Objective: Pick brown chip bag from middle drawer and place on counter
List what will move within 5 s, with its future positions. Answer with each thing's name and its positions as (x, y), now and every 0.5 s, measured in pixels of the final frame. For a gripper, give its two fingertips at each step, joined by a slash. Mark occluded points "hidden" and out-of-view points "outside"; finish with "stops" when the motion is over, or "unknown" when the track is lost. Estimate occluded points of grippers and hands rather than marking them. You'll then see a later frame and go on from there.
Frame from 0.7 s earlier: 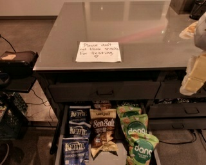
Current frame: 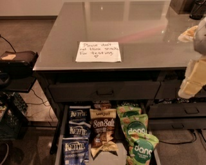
robot gripper with tan fingers: (179, 39)/(182, 96) (166, 58)/(169, 112) (154, 77)/(156, 128) (144, 90)/(146, 139) (140, 92)/(142, 140) (131, 99)/(132, 142) (123, 106)/(123, 144) (122, 107)/(122, 144) (116, 108)/(116, 144) (109, 109)/(109, 144) (107, 112)/(107, 144)

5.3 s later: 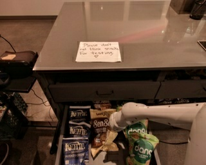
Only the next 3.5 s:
robot gripper with tan fingers: (107, 113)/(107, 144) (108, 114)/(107, 143) (108, 114)/(107, 143) (107, 115)/(107, 141) (107, 117)/(106, 139) (108, 119)/(106, 138) (108, 119)/(106, 137) (109, 118)/(107, 137)

